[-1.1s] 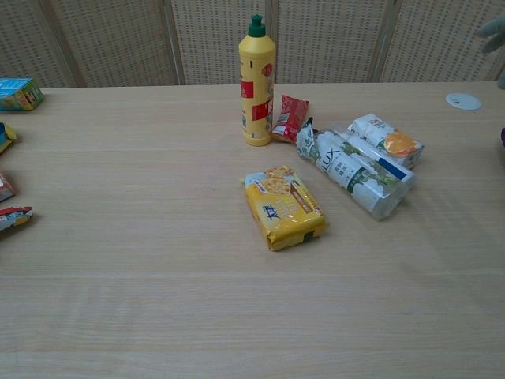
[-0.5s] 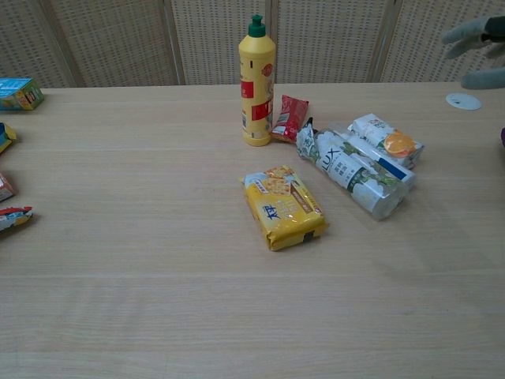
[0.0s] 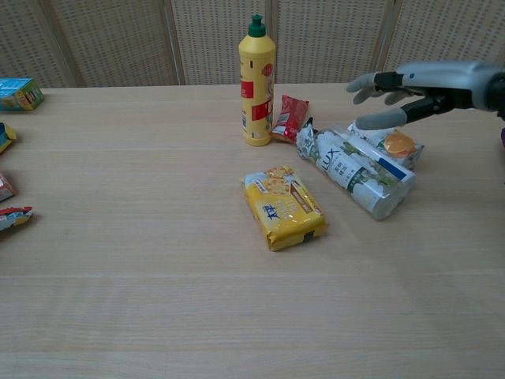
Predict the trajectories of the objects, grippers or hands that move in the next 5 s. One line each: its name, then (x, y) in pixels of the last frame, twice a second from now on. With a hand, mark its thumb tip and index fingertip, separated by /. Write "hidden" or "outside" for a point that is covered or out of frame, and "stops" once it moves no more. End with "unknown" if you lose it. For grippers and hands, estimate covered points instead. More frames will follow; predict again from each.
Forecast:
white juice pouch with orange picture: (386, 141) (386, 141) (386, 141) (410, 136) (432, 133) (435, 133) (436, 133) (436, 133) (434, 133) (439, 137) (447, 144)
white spray bottle with blue label: (373, 158) (373, 158) (374, 158) (385, 154) (397, 150) stops
five-fingered robot hand: (356, 123)/(346, 89) (333, 148)/(328, 117) (338, 159)/(335, 131) (367, 154)/(368, 127) (407, 144)/(411, 117) (426, 133)/(430, 104) (413, 131)/(414, 98) (451, 135)/(417, 101) (454, 145)/(421, 112) (460, 149)/(426, 112) (465, 151)/(433, 116)

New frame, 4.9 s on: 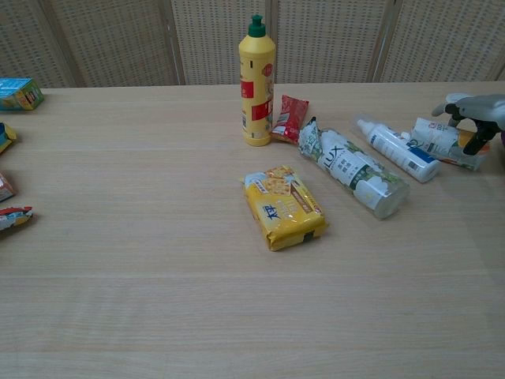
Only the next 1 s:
white juice pouch with orange picture: (447, 144) (447, 143) (450, 66)
five-fingered robot hand: (466, 152)/(432, 114) (464, 148)/(438, 120) (456, 72)/(451, 36)

